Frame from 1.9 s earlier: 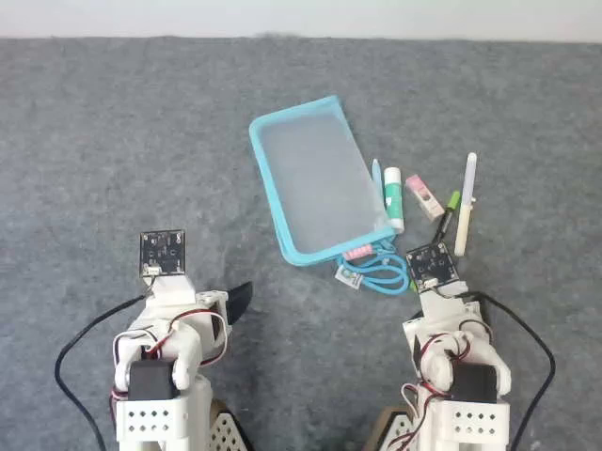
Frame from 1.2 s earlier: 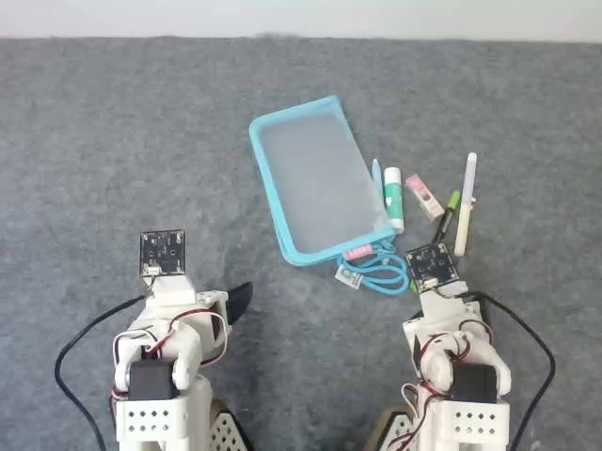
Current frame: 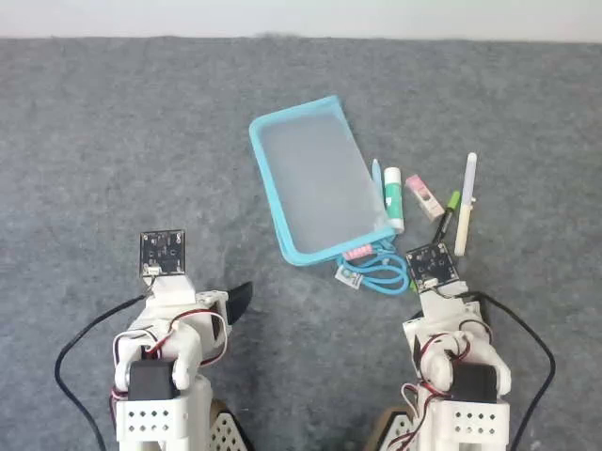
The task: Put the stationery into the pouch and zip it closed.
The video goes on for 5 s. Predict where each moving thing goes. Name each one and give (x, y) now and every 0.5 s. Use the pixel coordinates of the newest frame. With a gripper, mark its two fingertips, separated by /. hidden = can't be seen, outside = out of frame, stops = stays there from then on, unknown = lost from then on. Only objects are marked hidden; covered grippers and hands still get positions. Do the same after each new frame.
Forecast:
blue-trimmed mesh zipper pouch: (320, 179) (320, 179) (320, 179) (320, 179) (320, 179) (320, 179) (319, 178) (317, 172) stops
left gripper: (175, 274)/(252, 282) (183, 274)/(259, 287) (204, 274)/(279, 293) (131, 267)/(202, 253) (128, 261)/(200, 246) (142, 259)/(214, 253) (147, 261)/(216, 259) stops
right gripper: (420, 294)/(463, 292) (420, 294)/(463, 292) (421, 287)/(482, 276) (422, 282)/(489, 264) (383, 255)/(438, 242) (355, 237)/(397, 235) (356, 239)/(392, 248) (364, 236)/(394, 249) (371, 235)/(391, 245) (383, 233)/(395, 240) (381, 232)/(395, 239)

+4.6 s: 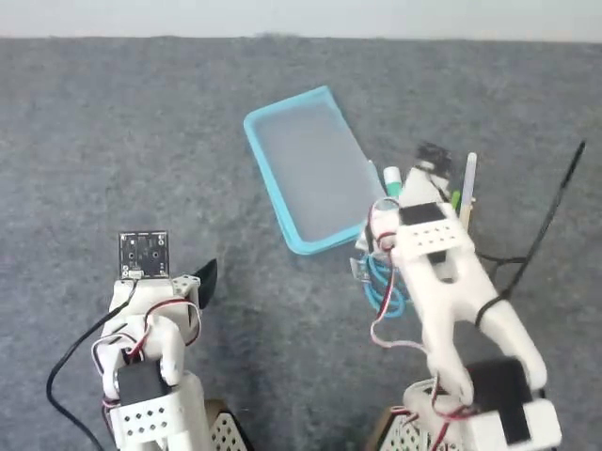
blue-trimmed mesh zipper pouch: (316, 170) (317, 169) (318, 167) (316, 168) (315, 167) (295, 177) (285, 184) (290, 184) (293, 190) (297, 196) (298, 198)
left gripper: (147, 261)/(216, 258) (147, 261)/(216, 258) (147, 261)/(216, 258) (147, 261)/(216, 258) (145, 257)/(214, 252) (154, 245)/(222, 247) (167, 211)/(242, 221) (167, 225)/(241, 233) (201, 227)/(275, 244) (165, 225)/(238, 231) (135, 229)/(208, 224)
right gripper: (386, 232)/(397, 239) (379, 232)/(395, 239) (373, 232)/(393, 239) (383, 231)/(398, 238) (382, 225)/(393, 226) (357, 226)/(366, 222) (339, 229)/(347, 224) (349, 228)/(357, 223) (344, 230)/(367, 222) (319, 246)/(351, 232) (309, 263)/(346, 247)

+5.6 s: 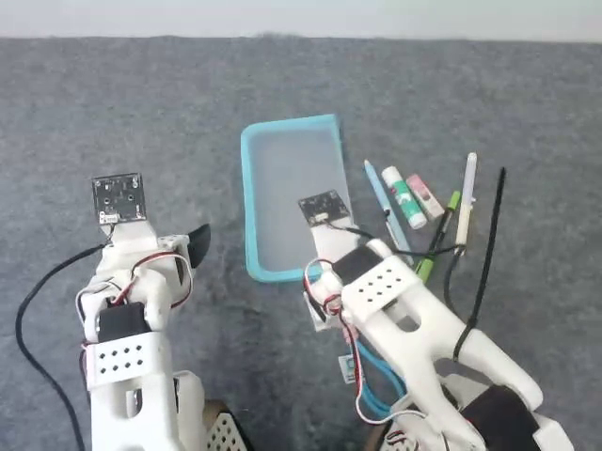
blue-trimmed mesh zipper pouch: (298, 198) (298, 198) (299, 198) (299, 198) (308, 196) (308, 196) (307, 196) (307, 195) (297, 195) (296, 193) (264, 197)
left gripper: (136, 228)/(209, 224) (136, 228)/(209, 224) (136, 228)/(209, 224) (136, 228)/(209, 224) (149, 224)/(223, 224) (149, 224)/(223, 224) (149, 224)/(223, 224) (150, 225)/(225, 227) (181, 214)/(257, 219) (232, 226)/(304, 251) (175, 223)/(247, 234)
right gripper: (327, 274)/(363, 262) (339, 281)/(366, 269) (352, 276)/(373, 267) (366, 271)/(380, 266) (401, 253)/(414, 252) (374, 258)/(400, 251) (378, 260)/(390, 256) (392, 243)/(403, 241) (363, 228)/(373, 224) (322, 186)/(331, 180) (306, 234)/(315, 227)

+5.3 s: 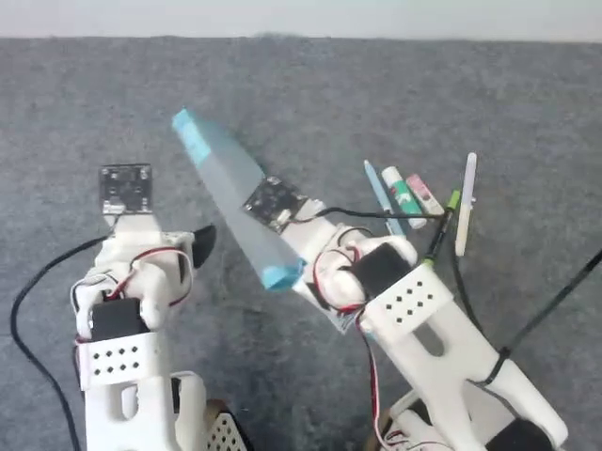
blue-trimmed mesh zipper pouch: (245, 199) (248, 192) (252, 185) (246, 187) (237, 185) (238, 188) (266, 191) (256, 193) (255, 193) (268, 190) (332, 169)
left gripper: (141, 221)/(214, 225) (180, 226)/(250, 247) (219, 231)/(287, 270) (230, 231)/(293, 266) (218, 224)/(279, 246) (210, 226)/(263, 248) (198, 225)/(250, 243) (217, 229)/(280, 262) (227, 236)/(291, 270) (221, 228)/(284, 254) (210, 224)/(271, 248)
right gripper: (297, 262)/(306, 256) (306, 252)/(314, 246) (314, 242)/(323, 236) (309, 247)/(318, 241) (309, 247)/(318, 241) (315, 249)/(323, 243) (335, 247)/(344, 241) (312, 244)/(321, 238) (309, 241)/(317, 234) (311, 245)/(320, 238) (322, 262)/(330, 256)

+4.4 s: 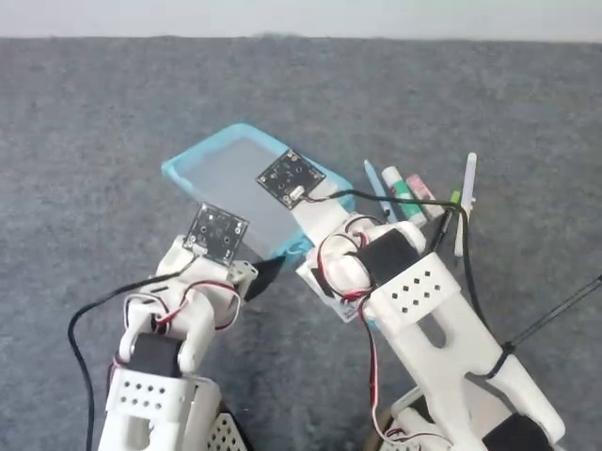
blue-trimmed mesh zipper pouch: (256, 195) (319, 173) (328, 181) (320, 194) (316, 195) (317, 197) (314, 194) (312, 188) (310, 179) (307, 181) (312, 188)
left gripper: (223, 229)/(286, 256) (212, 225)/(274, 249) (208, 224)/(268, 248) (212, 229)/(275, 259) (218, 235)/(284, 267) (236, 241)/(297, 279) (236, 239)/(292, 270) (235, 239)/(285, 265) (237, 239)/(273, 261) (239, 239)/(257, 250) (239, 237)/(258, 244)
right gripper: (309, 241)/(318, 235) (320, 259)/(328, 252) (327, 265)/(335, 258) (329, 254)/(337, 247) (304, 243)/(312, 237) (305, 248)/(313, 241) (302, 257)/(310, 250) (299, 270)/(307, 263) (297, 285)/(305, 277) (302, 294)/(309, 287) (307, 291)/(314, 283)

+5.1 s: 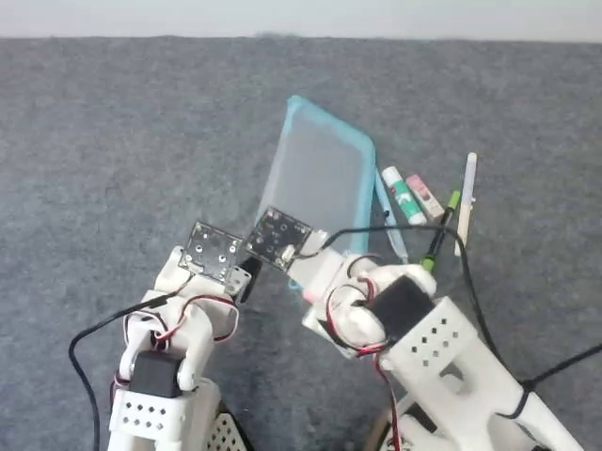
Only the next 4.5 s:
blue-trimmed mesh zipper pouch: (315, 188) (326, 209) (302, 212) (281, 213) (270, 208) (259, 203) (252, 199) (249, 195) (247, 194) (255, 194)
light blue pen: (389, 212) (391, 212) (396, 218) (400, 222) stops
left gripper: (241, 236)/(262, 242) (255, 239)/(266, 245) (233, 243)/(243, 247) (213, 246)/(222, 248) (203, 243)/(212, 245) (193, 240)/(202, 242) (186, 234)/(194, 237) (182, 225)/(191, 231) (181, 222)/(189, 228) (194, 223)/(202, 230)
right gripper: (307, 286)/(314, 278) (304, 297)/(313, 288) (320, 291)/(328, 283) (329, 287)/(337, 280) (312, 292)/(320, 284) (294, 296)/(302, 288) (281, 295)/(290, 287) (274, 287)/(285, 277) (266, 288)/(285, 270) (295, 269)/(312, 255)

